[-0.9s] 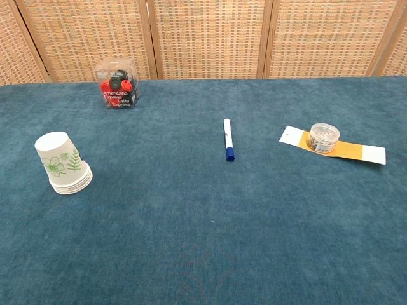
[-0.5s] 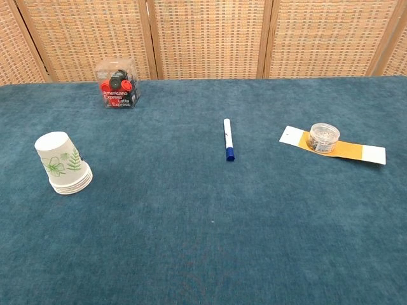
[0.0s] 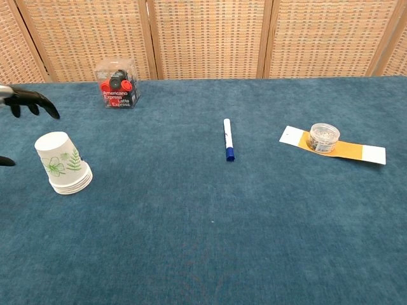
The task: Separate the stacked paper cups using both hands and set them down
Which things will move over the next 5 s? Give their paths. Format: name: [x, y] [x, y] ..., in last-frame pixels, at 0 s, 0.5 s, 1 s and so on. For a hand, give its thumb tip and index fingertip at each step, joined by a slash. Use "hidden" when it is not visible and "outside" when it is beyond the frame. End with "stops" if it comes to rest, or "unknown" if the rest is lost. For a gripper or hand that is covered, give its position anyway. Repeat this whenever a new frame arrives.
white paper cup stack with green floral print: [63, 161] [63, 161] [62, 161] [59, 143] [64, 74] [130, 62] [179, 57] [199, 61] [205, 68] stops
white paper cup stack with blue floral print: [65, 166] [65, 166] [65, 166] [64, 148] [72, 77] [139, 63] [188, 58] [207, 62] [212, 68] [215, 67] [220, 66]
left robot hand: [14, 163]/[58, 118] [34, 166]/[71, 129] [48, 172]/[74, 144] [50, 152]/[67, 123] [55, 76]/[56, 52] [120, 60]/[120, 52] [171, 52]/[167, 46] [190, 55]/[186, 50] [196, 64]/[190, 58] [198, 69]/[193, 62] [197, 70]/[192, 63]
right robot hand: outside outside outside outside outside [378, 90]/[343, 27] [315, 77]/[286, 23] [261, 72]/[235, 27] [231, 62]/[208, 26] [230, 55]/[218, 36] [236, 52]/[232, 43]

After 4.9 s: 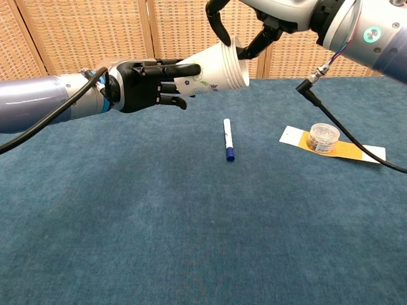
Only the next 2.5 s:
white paper cup stack with green floral print: [209, 69] [191, 74] [124, 85] [94, 111] [76, 132] [76, 132]
white paper cup stack with blue floral print: [217, 67] [241, 56] [302, 77] [316, 126] [326, 169] [340, 180]
left robot hand: [200, 69]/[194, 63] [181, 72]/[178, 64] [115, 87]/[118, 68] [79, 115]/[96, 76] [57, 137]/[83, 81] outside
right robot hand: [232, 53]/[228, 44] [262, 41]/[259, 31] [329, 63]/[326, 55] [334, 103]/[292, 77] [350, 129]/[285, 73] [405, 112]/[369, 19]

